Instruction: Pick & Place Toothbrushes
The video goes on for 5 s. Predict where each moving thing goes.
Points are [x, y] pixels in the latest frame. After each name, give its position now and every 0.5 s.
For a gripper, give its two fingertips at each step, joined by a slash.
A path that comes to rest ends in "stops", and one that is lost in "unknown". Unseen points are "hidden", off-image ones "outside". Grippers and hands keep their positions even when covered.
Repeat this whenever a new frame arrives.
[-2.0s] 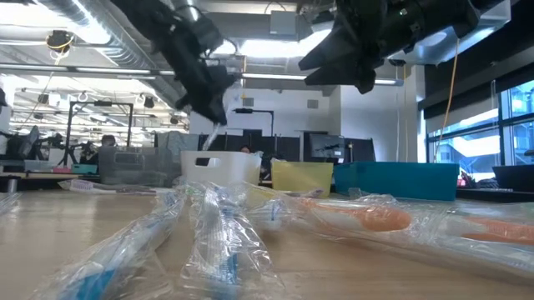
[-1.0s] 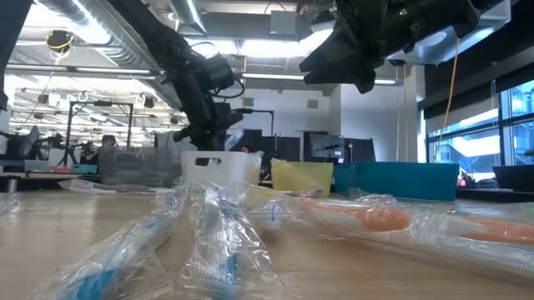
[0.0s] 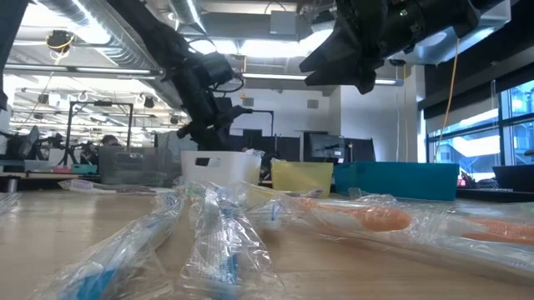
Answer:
wrapped green toothbrush: [471, 212] [471, 212] [471, 212] [471, 212] [471, 212] [471, 212] [471, 212] [471, 212] [471, 212] [440, 200] [385, 147]
robot's left gripper: [221, 156]/[230, 154] [221, 132]/[228, 130] [218, 136]/[223, 133] [213, 137]/[217, 133] [195, 136]/[197, 131] [190, 130]/[190, 126] [192, 130]/[192, 126] [192, 129]/[193, 125] [193, 129]/[192, 125] [190, 153]/[189, 148] [224, 130]/[222, 123]
robot's right gripper: [301, 70]/[305, 83] [304, 72]/[306, 82] [318, 94]/[319, 101] [370, 128]/[367, 132] [393, 111]/[391, 113] [440, 147]/[437, 148] [488, 150]/[480, 154] outside/[510, 214] [523, 229]/[513, 225] [503, 224]/[501, 223] [407, 164]/[407, 164]

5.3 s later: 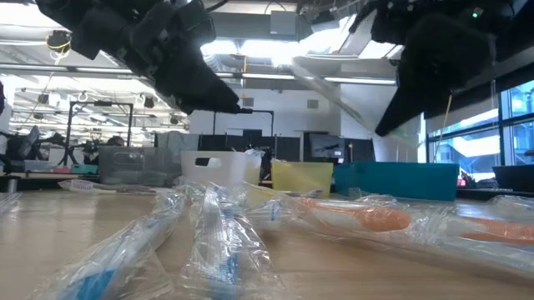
wrapped green toothbrush: [350, 109] [311, 58] [291, 34] [280, 27] [279, 29] [278, 30] [268, 37] [229, 50] [202, 75] [178, 97] [162, 121]
robot's left gripper: [238, 110]/[236, 102] [257, 75]/[257, 66] [264, 53]/[264, 42] [268, 23]/[269, 11] [269, 13]/[270, 4] [269, 12]/[270, 8] [264, 21]/[264, 18] [230, 49]/[231, 46] [204, 78]/[205, 76] [179, 97]/[180, 96] [164, 122]/[167, 122]
robot's right gripper: [378, 134]/[378, 134] [332, 91]/[332, 91] [299, 59]/[299, 60] [281, 46]/[281, 47] [277, 50]/[277, 50] [276, 48]/[277, 51] [286, 59]/[291, 68] [305, 79]/[309, 86] [308, 83]/[311, 89] stops

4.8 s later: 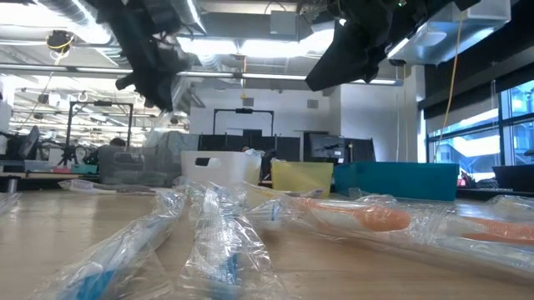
wrapped green toothbrush: [165, 113] [158, 133] [149, 151] [149, 158] [150, 164] [150, 168] hidden hidden hidden hidden hidden
robot's left gripper: [168, 112]/[170, 112] [163, 132]/[165, 132] [154, 148]/[157, 148] [153, 164]/[156, 164] [153, 170]/[156, 171] [155, 170]/[158, 171] [151, 166]/[159, 168] [167, 140]/[175, 141] [202, 112]/[208, 111] [226, 122]/[230, 119] [233, 124]/[236, 118]
robot's right gripper: [308, 84]/[311, 89] [308, 84]/[311, 89] [309, 85]/[312, 90] [309, 85]/[313, 91] [310, 87]/[314, 92] [314, 92]/[317, 96] [320, 97]/[323, 103] [334, 92]/[334, 102] [419, 140]/[414, 143] [504, 157]/[482, 158] outside/[519, 187]

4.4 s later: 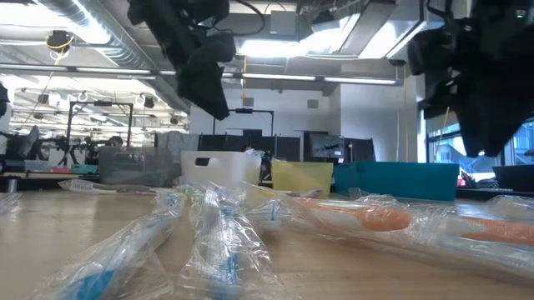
wrapped orange toothbrush: [524, 209] [524, 209] [524, 209] [523, 209] [510, 207] [470, 197] [408, 171] [351, 135] [312, 102] [294, 82] [301, 90]
robot's left gripper: [222, 119]/[226, 116] [232, 127]/[235, 122] [234, 118]/[236, 112] [233, 120]/[234, 114] [224, 128]/[224, 124] [213, 149]/[212, 145] [201, 160]/[199, 158] [205, 157]/[203, 154] [212, 150]/[211, 147] stops
robot's right gripper: [492, 156]/[474, 157] outside/[510, 176] outside outside [508, 212]/[506, 212] [439, 193]/[439, 193] [363, 154]/[363, 154] [316, 111]/[316, 111] [290, 80]/[290, 80] [283, 63]/[283, 63] [292, 74]/[292, 74]

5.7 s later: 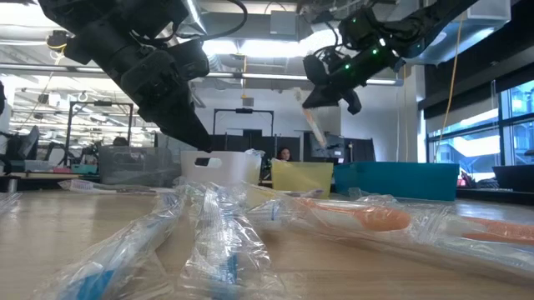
wrapped orange toothbrush: [310, 119] [306, 147] [303, 162] [302, 167] hidden hidden hidden hidden hidden hidden hidden
wrapped gray toothbrush: [6, 203] [6, 203] [6, 203] [6, 203] [6, 203] [6, 203] [6, 203] [6, 203] [6, 203] [14, 203] [22, 203]
robot's left gripper: [212, 150]/[211, 147] [212, 150]/[211, 147] [212, 150]/[211, 147] [212, 150]/[211, 147] [209, 153]/[208, 149] [172, 180]/[167, 175] [111, 192]/[92, 187] [53, 166]/outside [7, 164]/outside outside [23, 205]/outside
robot's right gripper: [304, 106]/[304, 107] [297, 133]/[297, 133] [297, 152]/[297, 152] [297, 156]/[299, 157] [291, 150]/[301, 155] [298, 140]/[305, 145] [302, 153]/[306, 156] [299, 154]/[301, 157] [293, 148]/[295, 150] stops

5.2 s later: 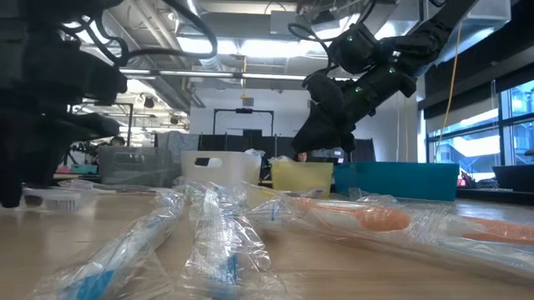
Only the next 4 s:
wrapped gray toothbrush: [25, 203] [65, 167] [104, 131] [178, 100] [237, 81] [272, 85] [289, 58] [306, 32] [308, 30]
robot's left gripper: [29, 205]/[9, 206] [47, 197]/[42, 197] [126, 126]/[124, 126] [209, 78]/[208, 77] [258, 60]/[258, 60] [289, 58]/[289, 58] [303, 22]/[304, 21] outside outside
robot's right gripper: [291, 145]/[295, 151] [300, 135]/[304, 140] [326, 131]/[327, 134] [336, 113]/[335, 116] [323, 77]/[322, 81] [322, 69]/[319, 80] [313, 44]/[310, 60] [310, 36]/[308, 49] [304, 45]/[303, 54]

